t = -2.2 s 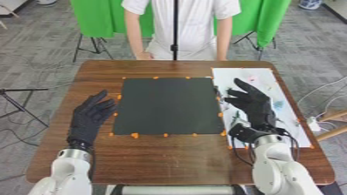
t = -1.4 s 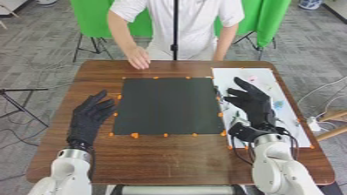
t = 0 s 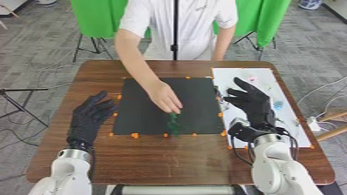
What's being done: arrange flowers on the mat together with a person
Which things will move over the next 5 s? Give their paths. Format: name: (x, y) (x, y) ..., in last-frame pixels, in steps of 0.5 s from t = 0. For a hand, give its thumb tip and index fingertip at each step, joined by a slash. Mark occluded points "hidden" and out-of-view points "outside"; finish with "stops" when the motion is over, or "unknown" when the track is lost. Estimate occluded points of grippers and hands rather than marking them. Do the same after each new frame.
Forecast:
bright green leafy sprig: (174, 121) (132, 118) stops
right robot hand: (234, 106)/(224, 99) (234, 106)/(224, 99) (234, 106)/(224, 99) (235, 106)/(224, 99) (235, 106)/(225, 99) (240, 109)/(233, 100) (253, 113)/(252, 104) (280, 122)/(278, 108) (297, 128)/(294, 119) (292, 133)/(288, 126) (287, 134)/(284, 128)
human hand on the left: (176, 108)/(179, 113) (142, 105)/(139, 112) (143, 106)/(140, 114) (145, 101)/(142, 110) (146, 76)/(142, 85) (148, 45)/(143, 53) (149, 53)/(145, 60) (150, 56)/(146, 63) stops

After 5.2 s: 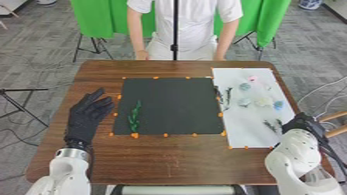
olive branching sprig: (279, 128) (279, 119) (266, 109) (203, 100) (180, 108) (173, 116) hidden (175, 117) (171, 118) (166, 119) (162, 119)
left robot hand: (109, 111)/(114, 105) (109, 111)/(114, 104) (108, 110)/(113, 104) (105, 108)/(111, 101) (107, 105)/(113, 98) (109, 103)/(115, 95) (110, 102)/(116, 95) (106, 104)/(112, 96) stops
right robot hand: (285, 135)/(282, 129) (287, 125)/(284, 119) (277, 115)/(273, 108) (215, 105)/(211, 98) (184, 108)/(180, 102) (169, 114)/(163, 108) (166, 113)/(156, 105) (188, 106)/(179, 96) (185, 115)/(178, 108) (176, 117)/(169, 112) (173, 117)/(165, 111)

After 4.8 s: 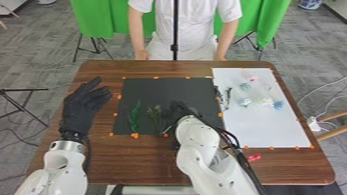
dark green forked sprig: (223, 98) (223, 98) (223, 98) (223, 98) (223, 98) (222, 99) (220, 99) (201, 109) (193, 119) stops
left robot hand: (106, 103)/(112, 95) (103, 104)/(109, 97) (99, 104)/(105, 96) (98, 104)/(104, 95) (99, 105)/(105, 97) (99, 106)/(105, 98) (100, 106)/(105, 99) stops
right robot hand: (170, 119)/(163, 114) (182, 111)/(174, 104) (205, 104)/(197, 96) (228, 104)/(218, 98) (237, 106)/(226, 99) (241, 108)/(231, 101) (244, 109)/(233, 103) (246, 109)/(235, 101) (246, 109)/(235, 102) (252, 109)/(242, 103) (253, 108)/(249, 96)
human hand on the left: (150, 56)/(146, 63) (150, 56)/(146, 63) (149, 56)/(146, 63) (149, 50)/(145, 57) (154, 50)/(153, 60) (186, 71)/(186, 80) (219, 91)/(217, 96) (197, 100)/(194, 107) (183, 93)/(180, 100) (155, 51)/(151, 60) outside

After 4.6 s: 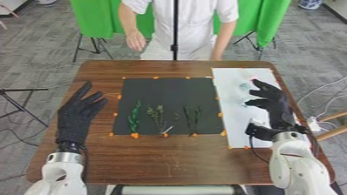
pale blue rose: (245, 102) (245, 102) (245, 102) (245, 102) hidden hidden hidden hidden (242, 105) (203, 101) (137, 104)
left robot hand: (102, 107)/(107, 100) (102, 107)/(107, 100) (102, 107)/(107, 100) (102, 107)/(107, 100) (102, 107)/(108, 100) (102, 107)/(107, 100) (102, 107)/(107, 100) (102, 107)/(107, 100) (101, 106)/(107, 98) (100, 102)/(105, 93) (101, 89)/(108, 79)
right robot hand: (255, 109)/(245, 103) (253, 108)/(250, 95) (244, 108)/(244, 97) (237, 109)/(239, 99) (237, 109)/(239, 102) (241, 110)/(241, 104) (242, 109)/(240, 104) (244, 108)/(239, 103) (242, 108)/(238, 103) (205, 104)/(200, 98) (139, 105)/(133, 100)

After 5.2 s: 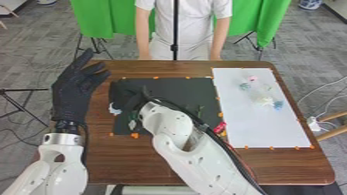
pale blue rose: (115, 108) (117, 114) (120, 118) stops
white flower: (265, 101) (265, 101) (265, 101) (265, 101) hidden (265, 101) (265, 101) (265, 101) (265, 101) (265, 101) (216, 91)
left robot hand: (102, 83)/(110, 73) (105, 79)/(114, 68) (105, 79)/(114, 68) (93, 90)/(99, 81) (91, 94)/(98, 84) (94, 99)/(101, 89) (98, 102)/(105, 94) (99, 104)/(106, 96) stops
right robot hand: (118, 109)/(112, 104) (120, 114)/(111, 109) (124, 110)/(114, 105) (132, 90)/(124, 77) (193, 76)/(181, 68) (203, 95)/(192, 85) (216, 108)/(205, 101) (222, 111)/(211, 105) (224, 110)/(213, 103) stops
human hand on the left: outside outside outside outside outside outside (149, 57)/(145, 64) (150, 43)/(148, 53) (211, 68)/(211, 80) (252, 93)/(252, 100) (210, 87)/(210, 94)

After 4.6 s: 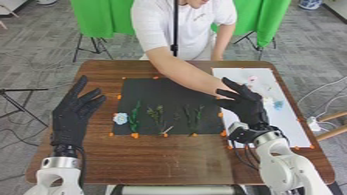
white flower: (265, 101) (203, 89) (149, 82) (140, 91) (139, 96) stops
right robot hand: (224, 109)/(214, 102) (224, 110)/(214, 102) (224, 110)/(214, 102) (225, 110)/(215, 102) (229, 110)/(219, 102) (247, 107)/(237, 100) (278, 105)/(270, 95) (287, 106)/(283, 93) (283, 110)/(277, 103) (279, 110)/(273, 104) (277, 109)/(272, 102)
human hand on the left: (259, 97)/(259, 103) (198, 85)/(198, 91) (144, 78)/(143, 85) (137, 78)/(135, 86) (140, 72)/(138, 79) (149, 57)/(146, 64) outside outside outside outside outside

